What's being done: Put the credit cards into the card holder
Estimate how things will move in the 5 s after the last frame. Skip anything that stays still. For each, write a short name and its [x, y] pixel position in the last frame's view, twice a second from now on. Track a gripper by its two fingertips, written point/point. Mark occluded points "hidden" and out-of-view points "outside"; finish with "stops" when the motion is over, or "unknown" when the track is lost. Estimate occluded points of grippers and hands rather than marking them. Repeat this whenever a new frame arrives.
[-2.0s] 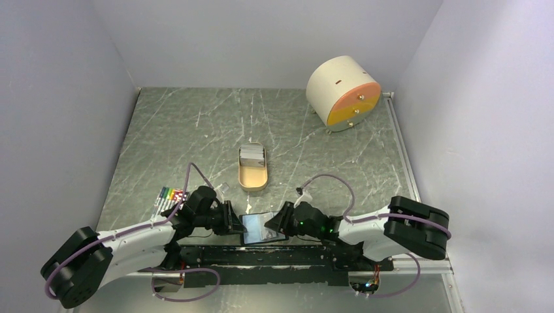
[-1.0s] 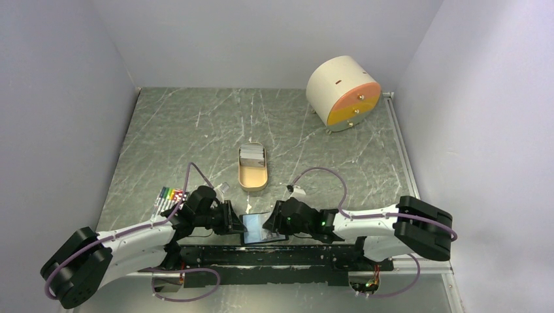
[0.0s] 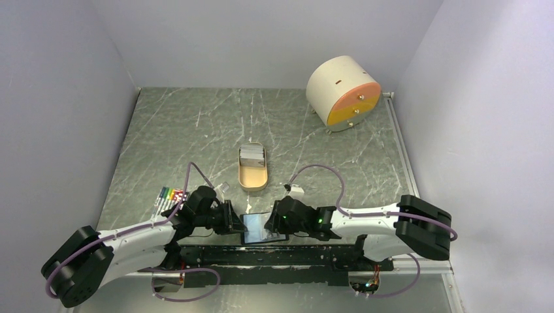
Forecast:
silver credit card: [272, 227] [271, 227] [269, 228] [267, 229] [265, 230] [263, 231] [260, 233] [258, 234] stops
robot's left gripper: [245, 230]/[247, 229] [245, 230]/[247, 229] [245, 229]/[248, 228] [246, 230]/[248, 228] [244, 228]/[249, 225] [242, 228]/[248, 224] [245, 227]/[252, 221] [241, 223]/[244, 221] [240, 220]/[240, 219] [236, 225]/[237, 225] [241, 227]/[241, 227]
robot's right gripper: [266, 226]/[273, 226] [265, 226]/[271, 227] [258, 229]/[263, 229] [256, 230]/[261, 230] [258, 232]/[262, 232] [258, 232]/[259, 232] [257, 232]/[257, 232] [256, 231]/[261, 230] [256, 228]/[263, 228] [249, 226]/[257, 227] [247, 225]/[255, 226]

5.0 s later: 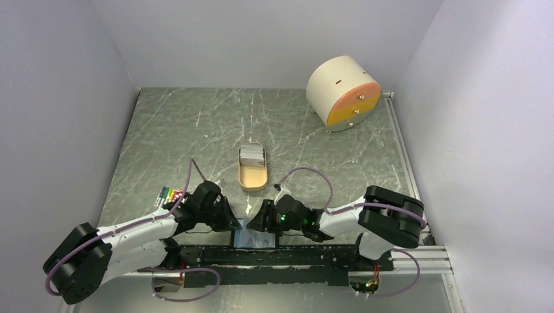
black card holder with clear sleeves: [255, 233] [255, 233] [255, 233] [256, 234] [257, 234] [257, 234] [258, 234] [258, 234] [259, 234] [262, 222] [262, 220]
robot's left gripper: [241, 227]/[241, 227] [240, 220]/[242, 220] [239, 224]/[241, 223] [243, 223]/[245, 222] [248, 223]/[251, 223] [251, 223]/[254, 223] [252, 225]/[255, 224] [242, 225]/[251, 222] [240, 231]/[246, 229] [243, 221]/[247, 220] [236, 195]/[246, 192]
robot's right gripper: [247, 225]/[255, 226] [249, 226]/[256, 227] [249, 226]/[257, 227] [248, 225]/[258, 225] [255, 218]/[264, 219] [253, 223]/[265, 222] [255, 228]/[267, 226] [274, 227]/[286, 225] [272, 228]/[285, 229] [276, 210]/[286, 210] [267, 176]/[285, 170]

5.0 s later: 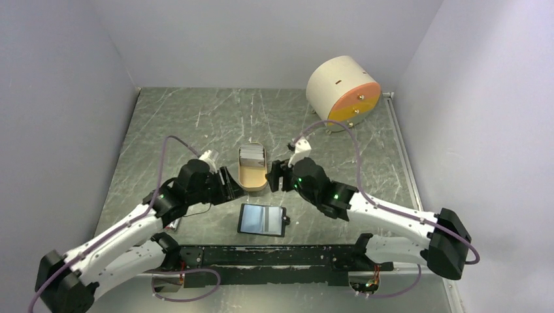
silver credit card: hidden hidden hidden hidden hidden hidden hidden hidden hidden [257, 169] [260, 191]
robot's left gripper: [236, 195]/[246, 191] [210, 184]/[230, 180] [185, 181]/[204, 176] [185, 182]/[204, 177] [185, 182]/[204, 177] [185, 182]/[204, 177] [185, 182]/[204, 177] [185, 183]/[205, 177] [184, 183]/[204, 177] [199, 185]/[220, 180] [223, 198]/[238, 195]
robot's right gripper: [267, 175]/[285, 169] [252, 158]/[266, 143] [251, 166]/[258, 148] [252, 162]/[256, 147] [252, 160]/[256, 147] [251, 156]/[253, 146] [252, 157]/[253, 153] [251, 156]/[252, 154] [249, 153]/[249, 153] [253, 160]/[254, 160] [265, 195]/[265, 194]

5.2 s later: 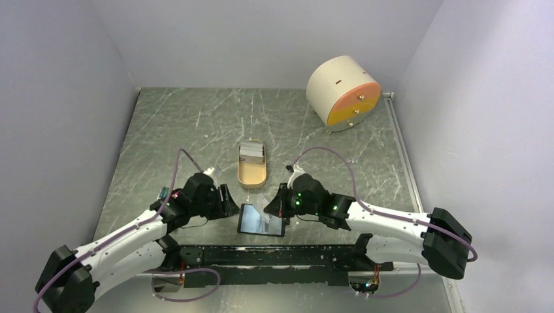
silver credit card: [262, 210] [265, 219] [271, 220] [268, 218] stops
robot's left gripper: [230, 212]/[240, 210] [236, 216]/[243, 214] [236, 220]/[242, 218] [238, 223]/[241, 222] stops
robot's right gripper: [265, 210]/[265, 210] [269, 218]/[269, 218] [272, 222]/[272, 222] [267, 222]/[267, 222] [265, 223]/[266, 223] [262, 222]/[263, 222] [262, 220]/[263, 220] [261, 219]/[262, 219] [261, 217]/[262, 218] [260, 217]/[262, 218] [261, 213]/[267, 214]

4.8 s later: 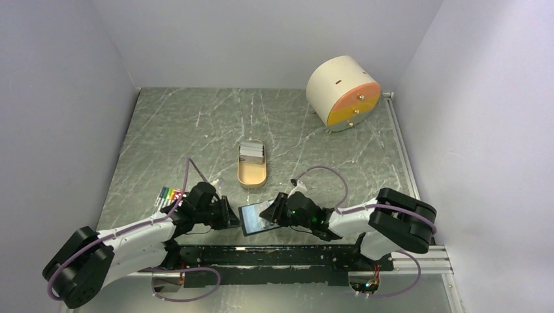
robot's left gripper: [239, 224]/[241, 223] [240, 224]/[242, 223] [240, 224]/[242, 223] [240, 224]/[242, 224] [240, 224]/[242, 224] [241, 225]/[242, 224] [242, 225]/[243, 224] [240, 225]/[243, 225] [239, 225]/[242, 224] [238, 214]/[242, 212] [230, 207]/[234, 204]
robot's right gripper: [261, 214]/[267, 216] [262, 212]/[271, 213] [265, 210]/[274, 211] [270, 209]/[279, 211] [262, 212]/[271, 213] [258, 212]/[269, 211] [259, 212]/[267, 211] [256, 216]/[260, 216] [257, 217]/[258, 217] [253, 212]/[262, 212] [238, 220]/[255, 214]

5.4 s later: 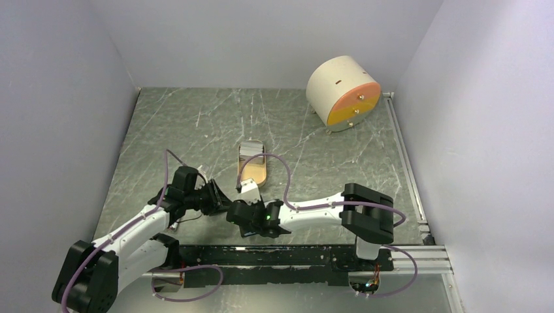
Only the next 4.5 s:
robot's left gripper: [231, 208]/[234, 205] [231, 209]/[235, 207] [229, 215]/[238, 208] [238, 218]/[247, 211] [248, 205]/[252, 201] [252, 210]/[254, 209] [253, 204]/[253, 204] [251, 207]/[251, 207] stops
robot's right gripper: [245, 222]/[256, 217] [250, 219]/[255, 217] [255, 213]/[269, 208] [259, 211]/[270, 209] [257, 212]/[268, 210] [260, 213]/[270, 211] [254, 213]/[266, 211] [255, 212]/[267, 211] [256, 214]/[267, 212] [262, 214]/[273, 212]

